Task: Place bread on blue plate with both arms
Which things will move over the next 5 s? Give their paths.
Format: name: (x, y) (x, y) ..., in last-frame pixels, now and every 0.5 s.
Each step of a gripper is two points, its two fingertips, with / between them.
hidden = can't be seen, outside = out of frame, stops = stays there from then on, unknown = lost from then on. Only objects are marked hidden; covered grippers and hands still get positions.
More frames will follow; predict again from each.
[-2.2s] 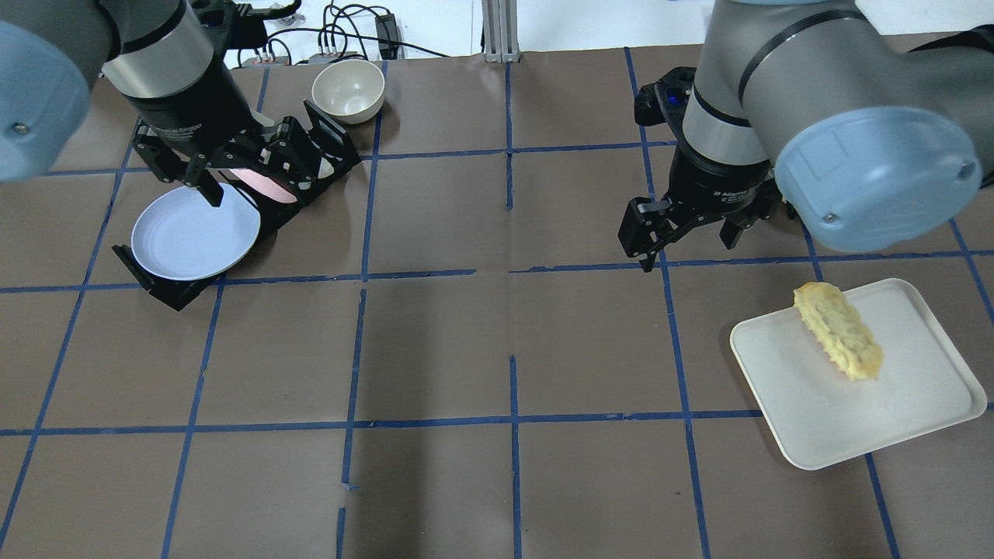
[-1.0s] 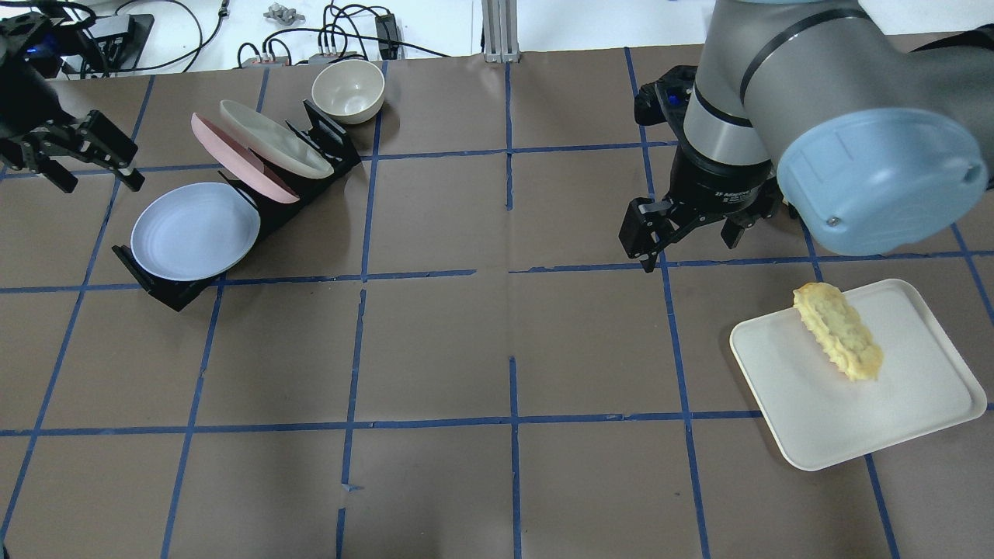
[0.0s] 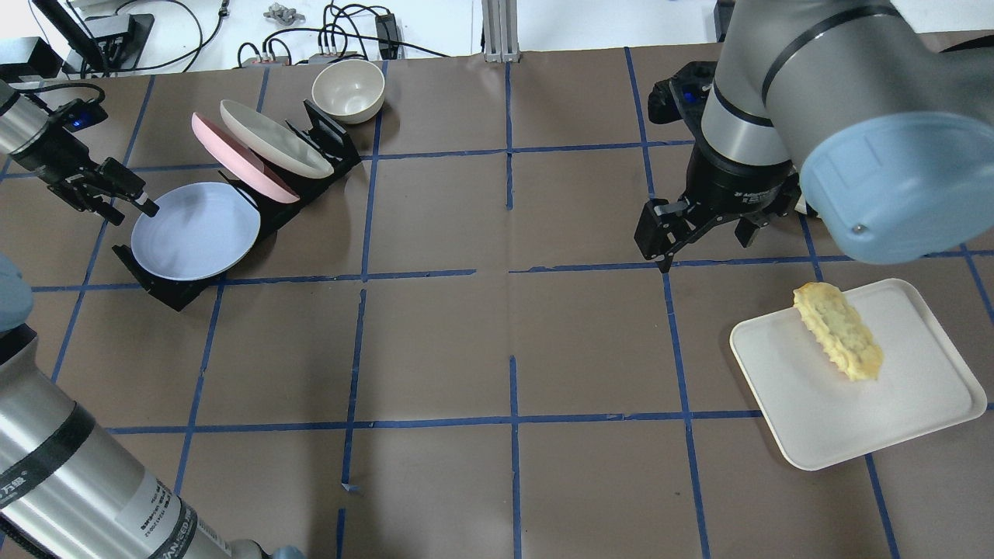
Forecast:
blue plate: (196, 231) (195, 231) (193, 230) (173, 232) (156, 237) (187, 257) (304, 278) (420, 257) (474, 253) (499, 261) (511, 274)
long yellow bread: (839, 329) (839, 329) (839, 329) (844, 329) (849, 326) (842, 307) (794, 290) (735, 273) (724, 275) (702, 269) (676, 261)
robot's left gripper: (119, 218)/(153, 210) (149, 235)/(170, 227) (153, 229)/(158, 227) (138, 226)/(142, 225) (103, 224)/(107, 223) (121, 250)/(126, 249) (250, 268)/(256, 266) (369, 251)/(375, 249) (429, 245)/(434, 244) (454, 259)/(459, 258) (443, 256)/(470, 249)
robot's right gripper: (663, 264)/(739, 241) (736, 302)/(803, 272) (805, 337)/(863, 310) (807, 337)/(853, 309) (819, 334)/(853, 315) (827, 303)/(838, 298) (775, 292)/(782, 290) (711, 272)/(719, 270) (697, 273)/(706, 271) (703, 274)/(712, 272) (677, 265)/(685, 263)

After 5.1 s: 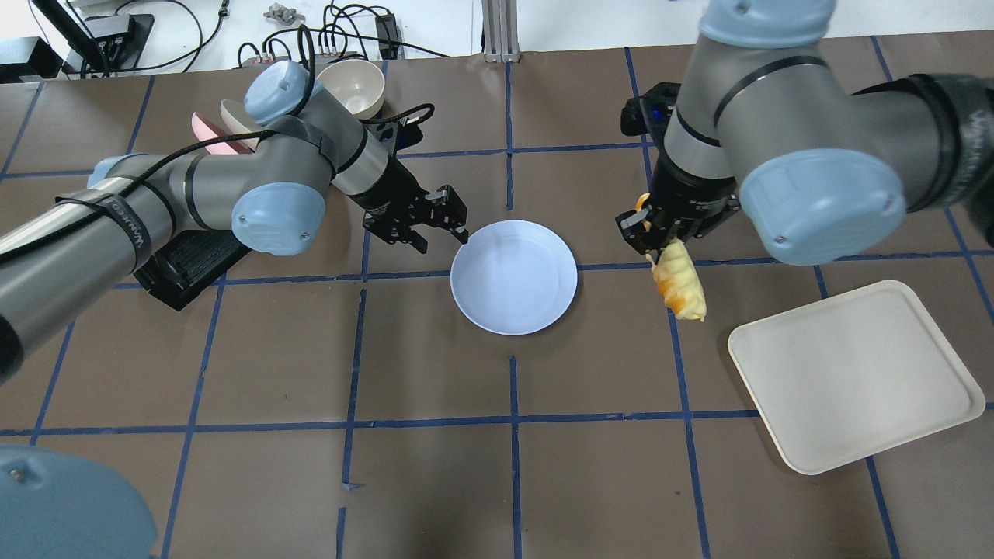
long yellow bread: (671, 259) (559, 258) (534, 260) (515, 261) stops
robot's left gripper: (429, 249)/(463, 241) (320, 228)/(379, 219) (245, 207)/(317, 203) (209, 192)/(288, 190) (204, 187)/(284, 184) (197, 189)/(278, 188) (191, 184)/(272, 181) (191, 197)/(274, 195) (194, 215)/(277, 210) stops
robot's right gripper: (657, 258)/(664, 257) (539, 246)/(546, 245) (508, 249)/(533, 241) (498, 227)/(553, 212) (587, 203)/(650, 187) (669, 228)/(745, 215) (674, 236)/(753, 222) (674, 230)/(753, 215) stops

